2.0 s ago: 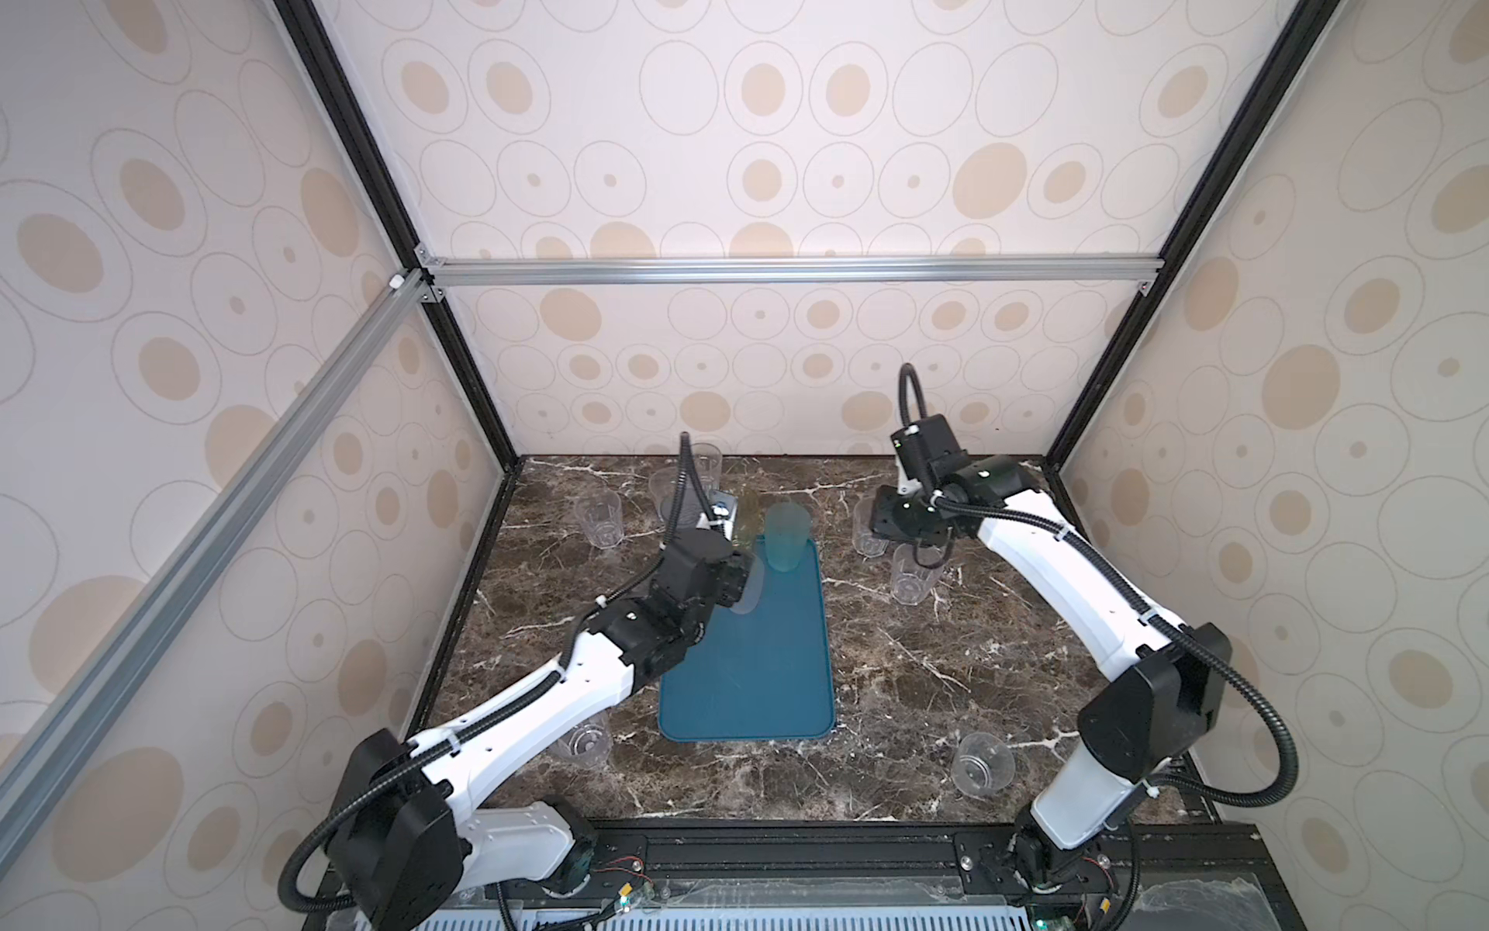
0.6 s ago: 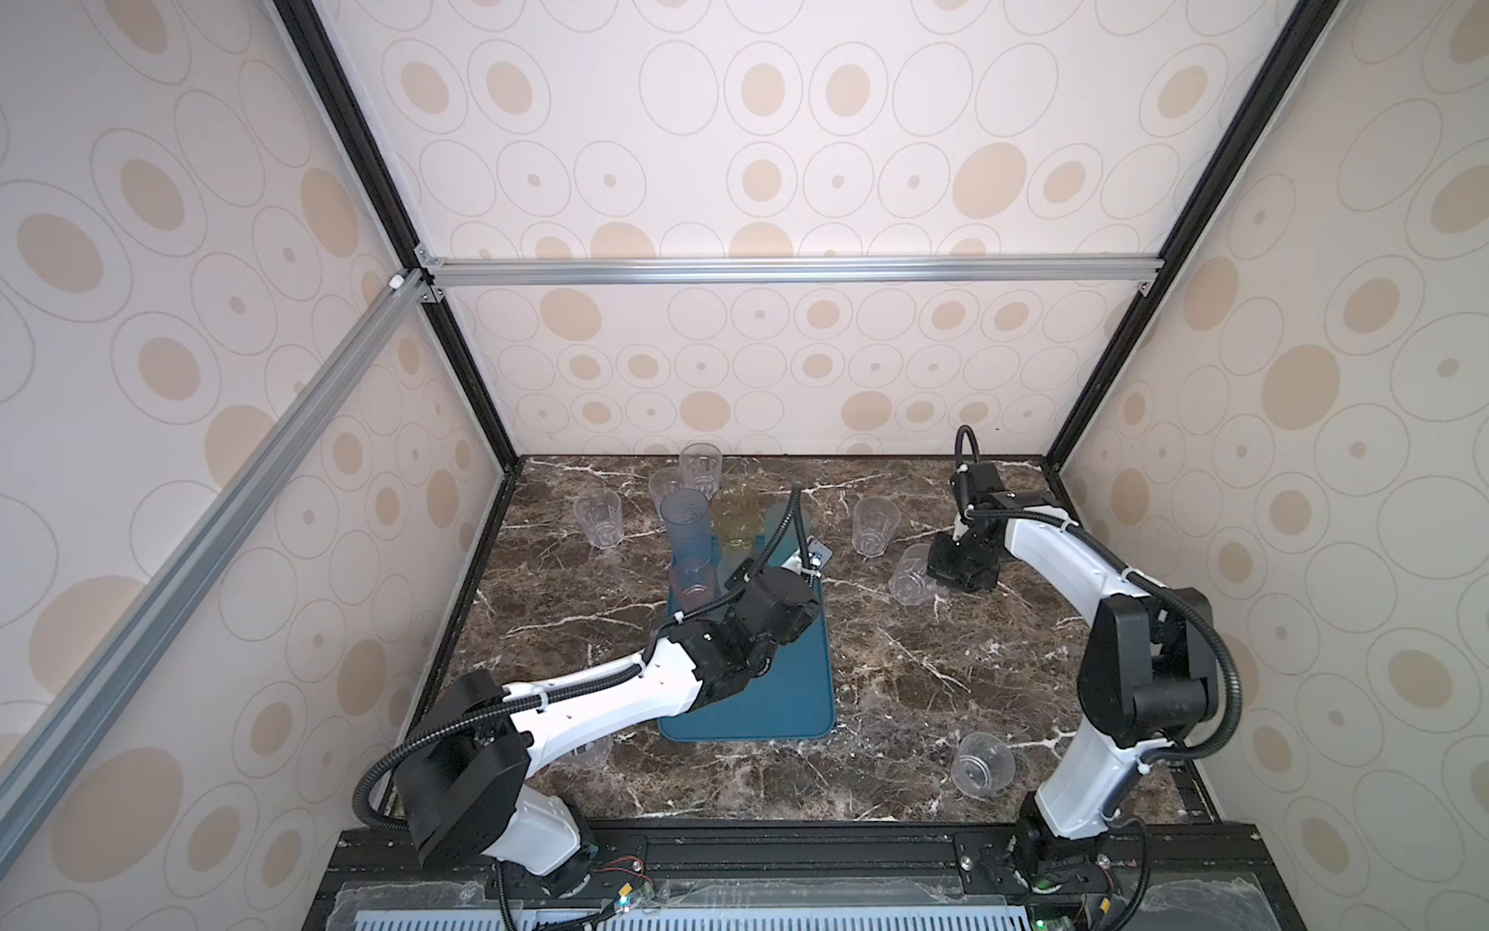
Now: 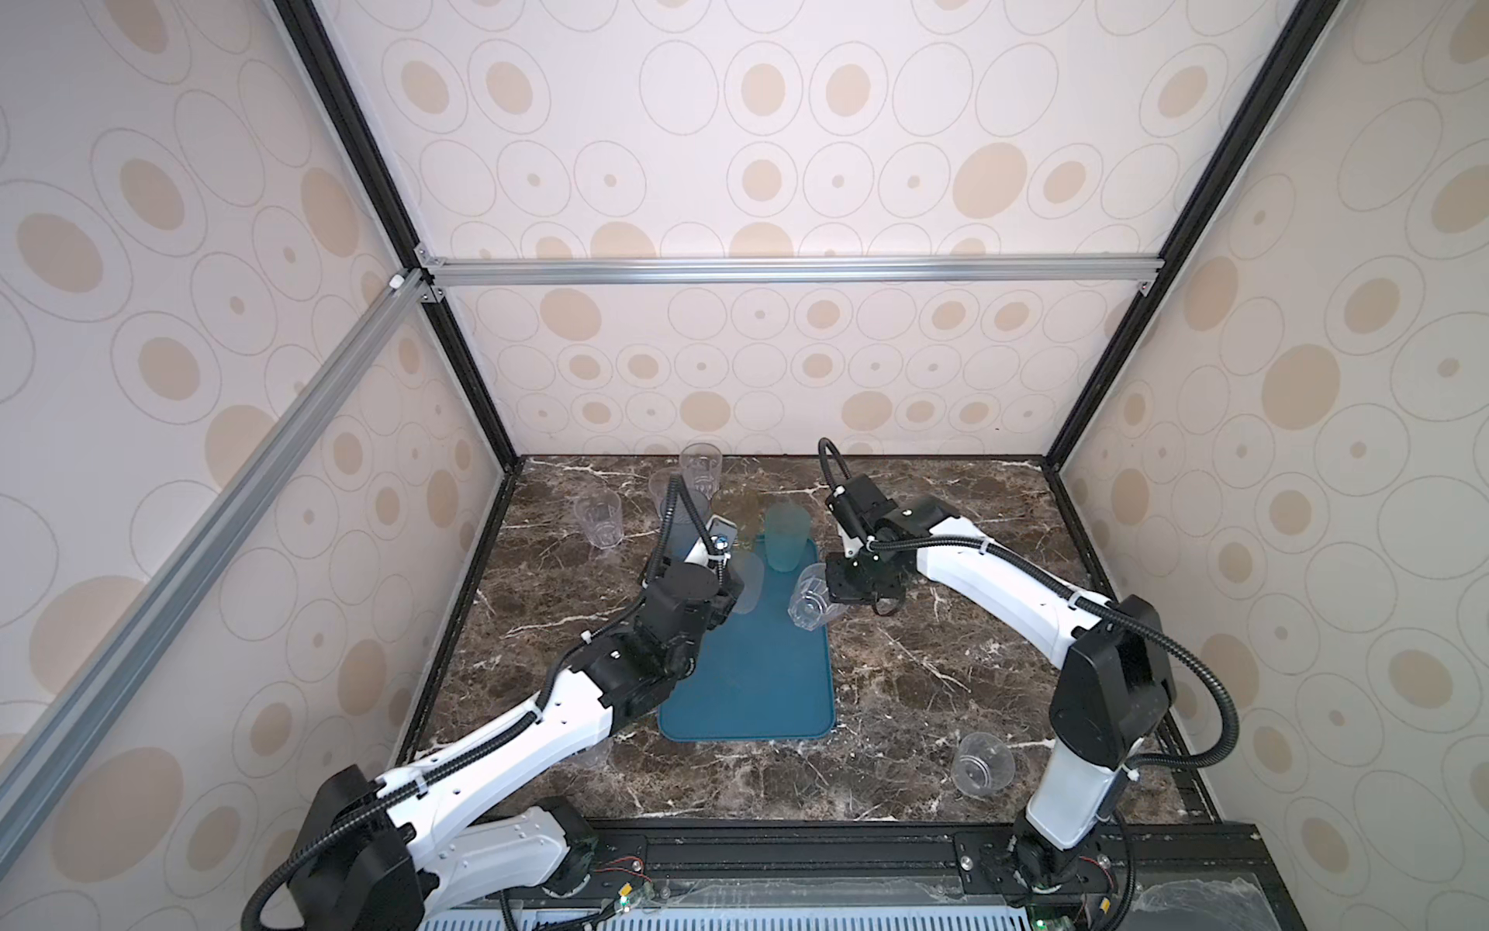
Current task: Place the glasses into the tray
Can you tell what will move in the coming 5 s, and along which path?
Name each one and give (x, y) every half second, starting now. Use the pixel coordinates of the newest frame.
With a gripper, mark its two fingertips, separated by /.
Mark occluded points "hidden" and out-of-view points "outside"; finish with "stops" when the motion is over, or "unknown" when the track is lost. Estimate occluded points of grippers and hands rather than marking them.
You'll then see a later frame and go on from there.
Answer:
clear faceted glass: hidden (872, 526) hidden hidden (872, 526) (872, 526) (870, 528) (880, 540) (874, 591) (786, 647) (717, 654)
left gripper: (721, 582)/(740, 596) (703, 591)/(721, 605) (705, 594)/(724, 607) (708, 594)/(727, 607) (708, 586)/(726, 600) (746, 584)/(762, 600) (758, 588)/(774, 605) (746, 581)/(765, 597) (700, 586)/(721, 598) (667, 597)/(688, 608) (649, 610)/(670, 622)
right gripper: (831, 575)/(835, 591) (807, 580)/(814, 594) (793, 563)/(803, 577) (790, 557)/(804, 571) (832, 518)/(845, 535) (887, 497)/(896, 516) (883, 504)/(891, 520) (896, 517)/(901, 533) (890, 568)/(895, 584) (792, 621)/(799, 638) (719, 630)/(729, 646)

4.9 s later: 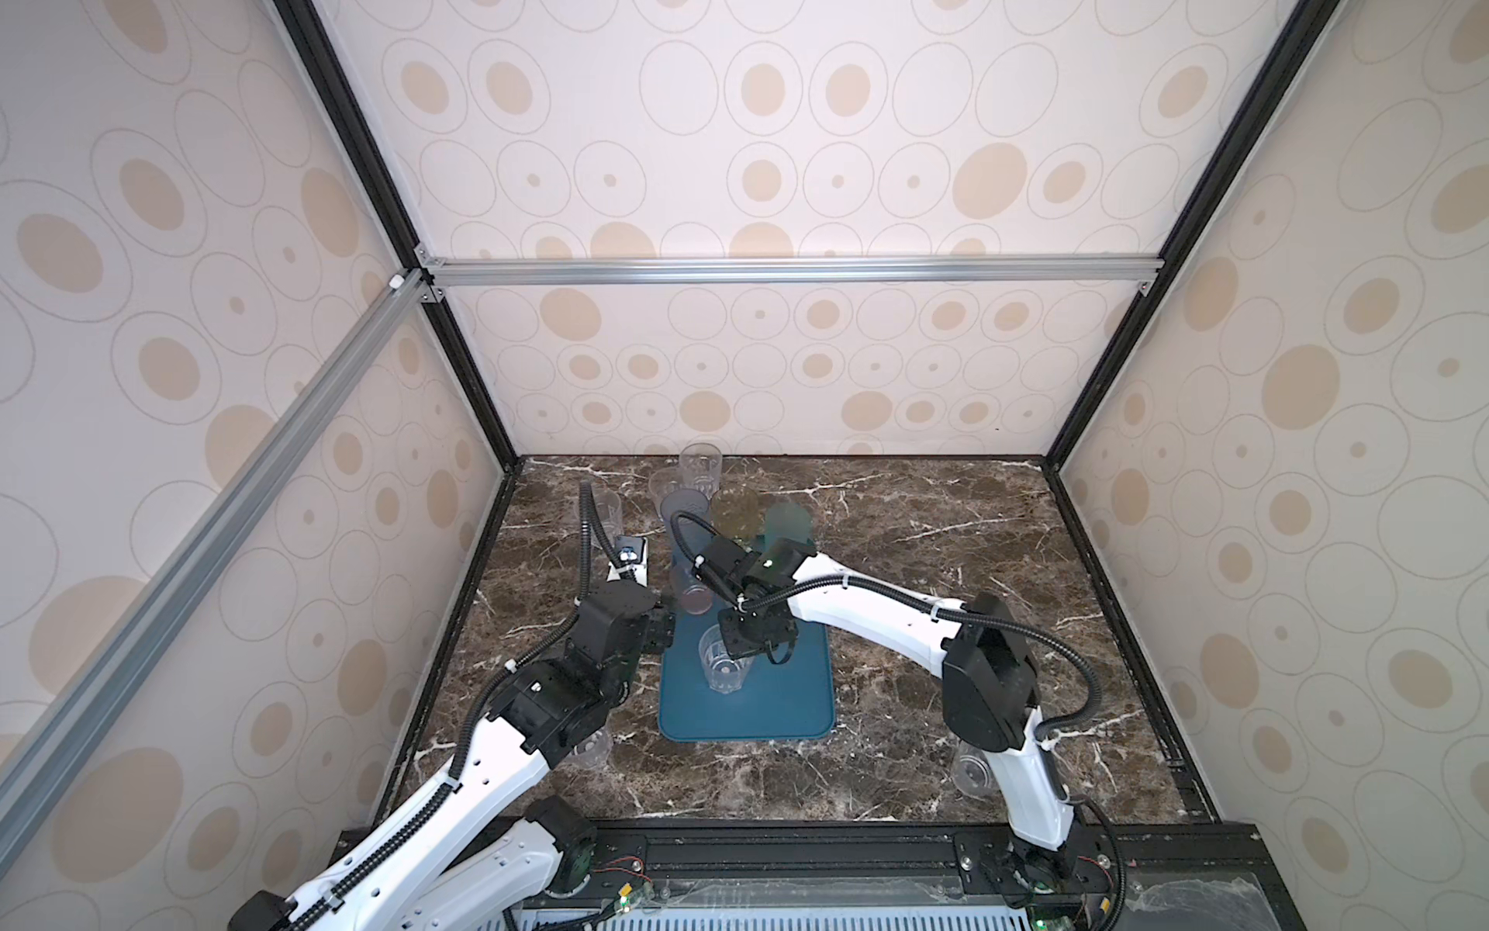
clear faceted glass: (724, 659) (700, 642) stops
clear faceted glass: (584, 740) (584, 740) (584, 740) (584, 740) (584, 740) (584, 740) (584, 740) (584, 740) (584, 740) (590, 735) (610, 715)
left gripper: (651, 610)/(672, 621) (644, 612)/(665, 623) (637, 611)/(658, 622) (629, 610)/(652, 620) (627, 611)/(651, 621) (622, 624)/(645, 635) (612, 650)/(635, 661) (605, 684)/(627, 693) (605, 706)/(627, 714) (611, 712)/(631, 719) (627, 691)/(644, 698)
right gripper: (726, 633)/(735, 649) (702, 620)/(711, 637) (703, 612)/(711, 630) (713, 605)/(720, 626) (729, 610)/(736, 631) (750, 615)/(757, 636) (759, 614)/(766, 634) (761, 615)/(768, 636) stops

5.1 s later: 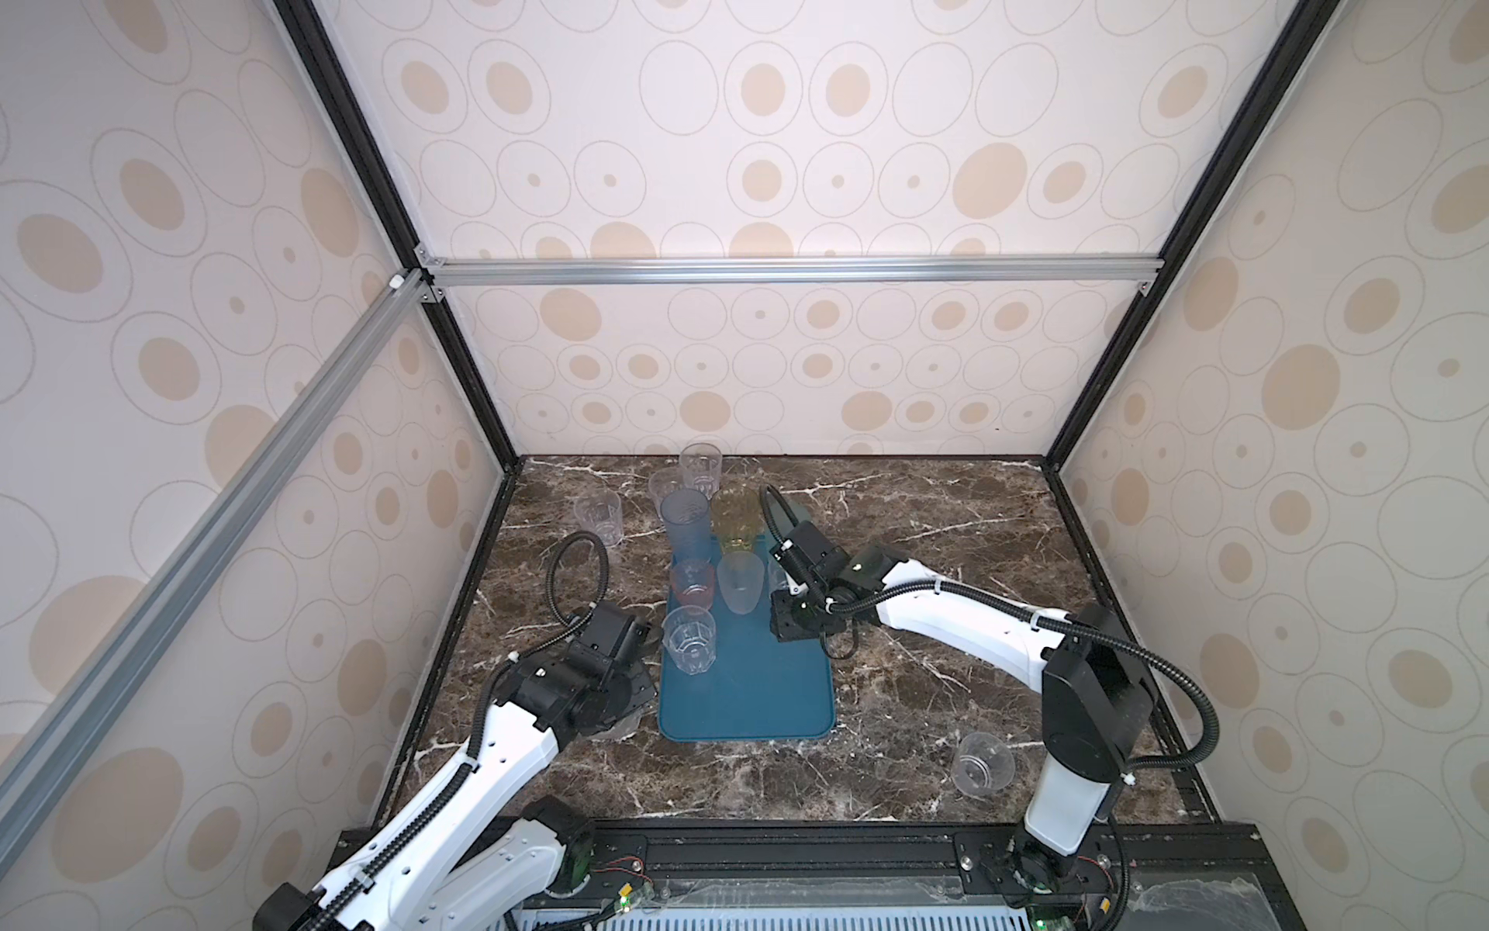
clear faceted glass: (614, 710) (689, 705) (779, 675) (809, 640) (807, 638) (806, 637) (785, 636) (759, 637) (748, 638) stops
left gripper: (630, 687)/(647, 694) (705, 684)/(721, 691) (796, 657)/(812, 664) (828, 632)/(842, 640) (823, 622)/(844, 633) (778, 592)/(798, 604) (752, 591)/(770, 605) (743, 595)/(762, 609) (749, 597)/(767, 612) (765, 600)/(782, 616) (772, 602)/(788, 618)
right gripper: (772, 614)/(779, 635) (772, 612)/(779, 633) (836, 602)/(843, 623) (877, 594)/(884, 615) (875, 597)/(882, 618) (834, 610)/(840, 629) (802, 616)/(807, 632) (773, 618)/(777, 635) (818, 644)/(827, 660) (915, 685)/(929, 701) (947, 724)/(962, 736)

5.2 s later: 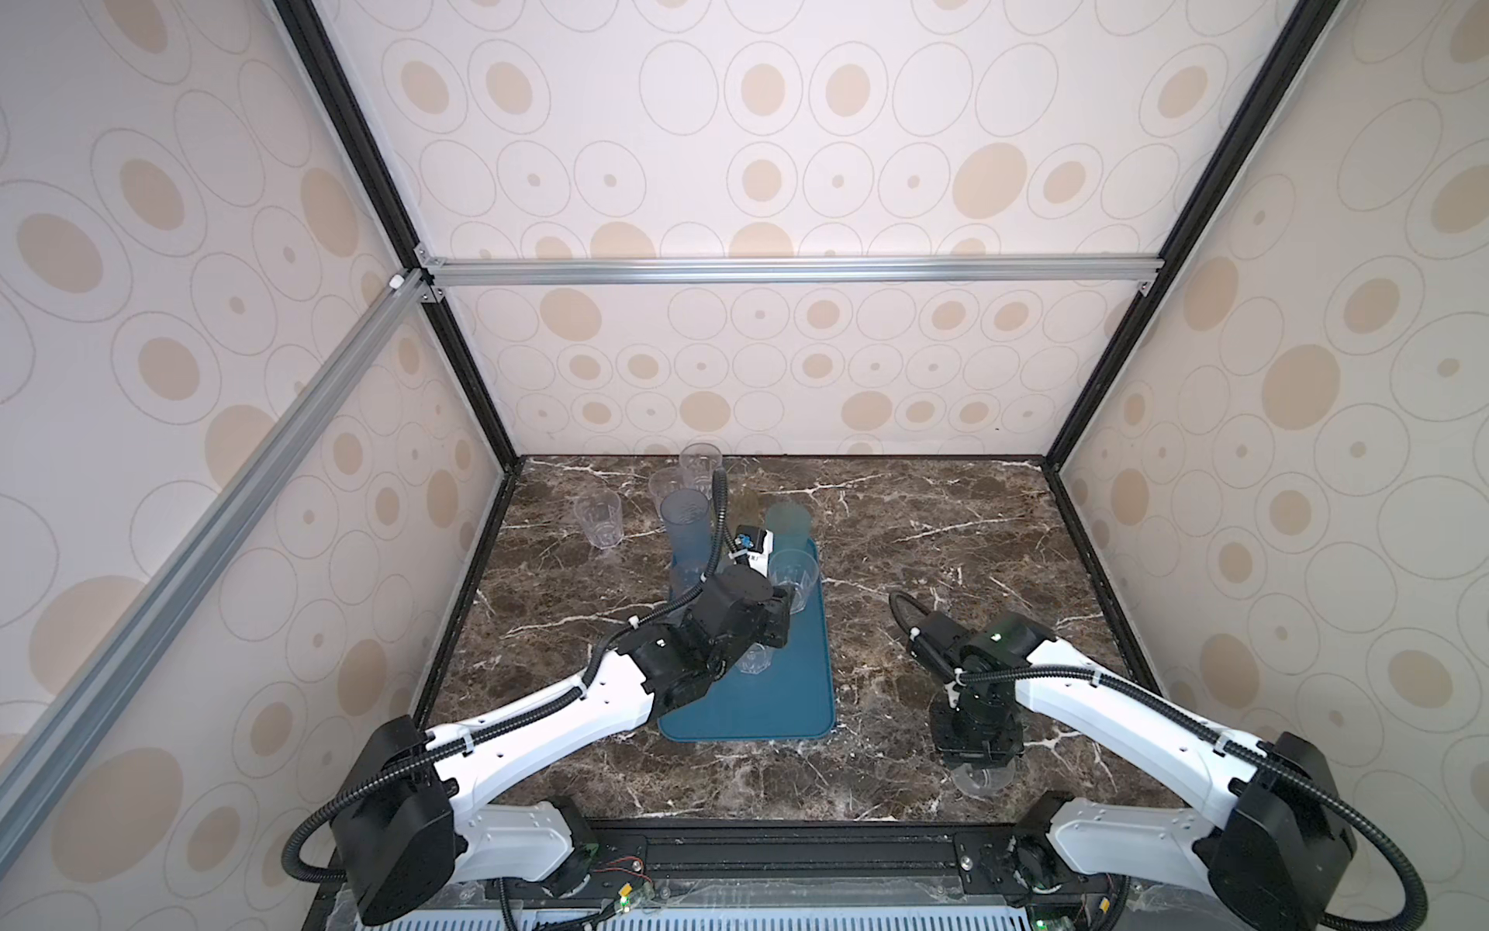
short clear glass: (982, 763) (914, 712) (846, 661) (805, 631) stops
clear faceted glass: (600, 519) (600, 519) (600, 519) (600, 519) (600, 519) (600, 519) (600, 519) (600, 519) (596, 512) (608, 506) (692, 510)
left gripper: (772, 603)/(789, 619) (737, 602)/(755, 616) (701, 601)/(721, 614) (678, 600)/(699, 612) (660, 565)/(681, 577) (607, 533)/(624, 548) (571, 510)/(584, 527) (588, 498)/(597, 514) (586, 493)/(594, 511) (598, 493)/(604, 512) (678, 502)/(683, 524)
right gripper: (947, 740)/(961, 749) (881, 694)/(895, 703) (814, 647)/(828, 656) (772, 616)/(789, 627) (781, 579)/(794, 596) (799, 587)/(810, 607) (811, 600)/(821, 621) (810, 598)/(819, 619) (805, 596)/(814, 617) (794, 584)/(802, 606) (760, 539)/(766, 562)

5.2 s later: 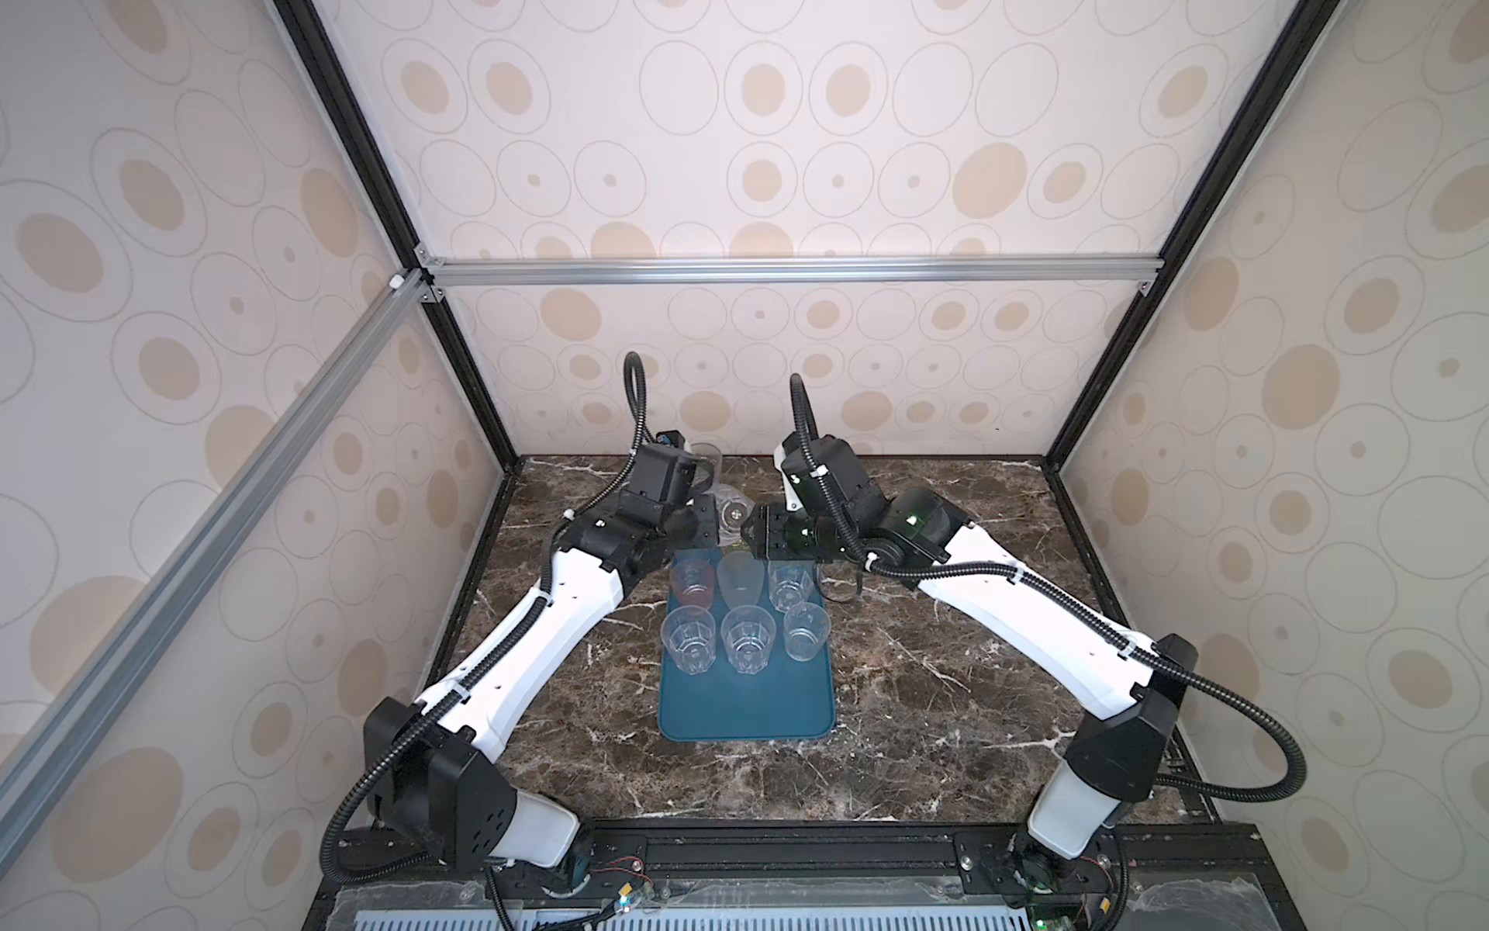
clear faceted glass: (726, 512) (758, 535) (775, 550) (758, 623) (717, 696) (696, 696) stops
left gripper: (710, 505)/(714, 528) (742, 526)/(744, 549) (729, 523)/(738, 549) (668, 530)/(682, 554) (610, 549)/(626, 570) (605, 556)/(621, 577) (603, 556)/(619, 577) (607, 523)/(623, 544) (616, 494)/(631, 515) (632, 473)/(644, 494) (653, 462)/(661, 482)
right gripper: (747, 521)/(751, 545) (765, 528)/(772, 547) (784, 540)/(794, 557) (765, 606)/(777, 623) (717, 675)/(728, 691) (696, 675)/(707, 689) (686, 675)/(700, 691) (739, 621)/(751, 640) (773, 586)/(785, 607) (781, 577)/(793, 598) (786, 573)/(798, 594)

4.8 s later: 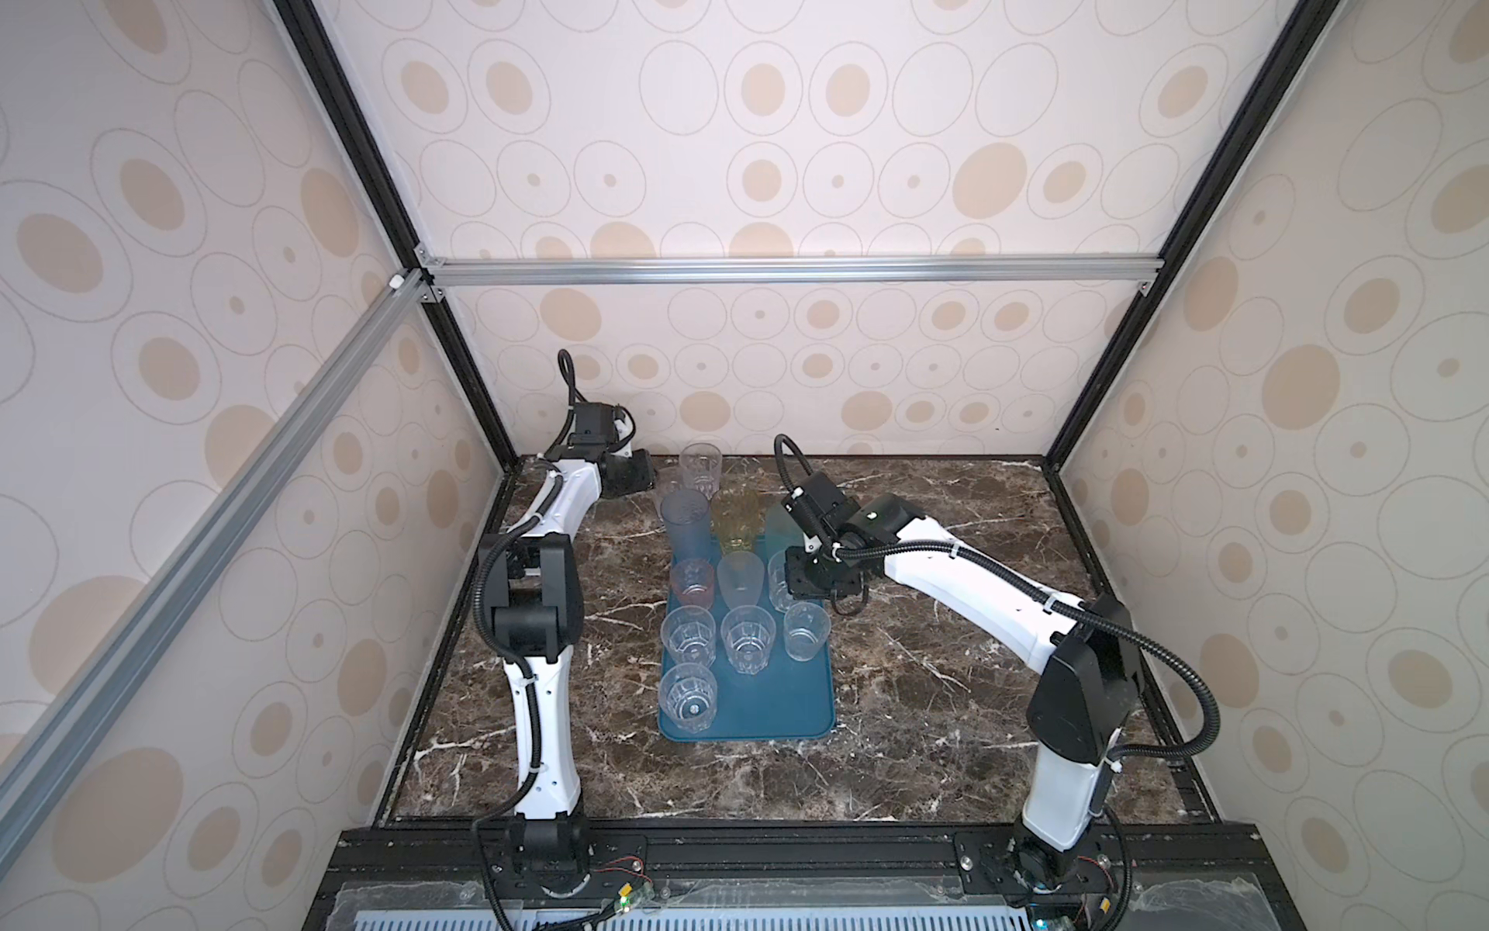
clear faceted glass: (670, 491) (670, 491) (672, 489) (689, 499) (706, 509) (722, 523) (740, 552) (754, 575) stops
left gripper: (642, 461)/(651, 482) (670, 463)/(675, 482) (665, 465)/(670, 484) (680, 480)/(683, 500) (694, 494)/(697, 516) (707, 505)/(710, 529) (716, 506)/(721, 533) (722, 509)/(730, 537) (717, 519)/(725, 545) (712, 529)/(721, 553) (712, 533)/(721, 556)
right gripper: (786, 573)/(798, 594) (786, 573)/(798, 594) (786, 575)/(798, 596) (768, 552)/(777, 575) (750, 530)/(756, 554) (738, 516)/(744, 540) (753, 533)/(764, 550) (766, 548)/(779, 560) (768, 551)/(778, 565) stops

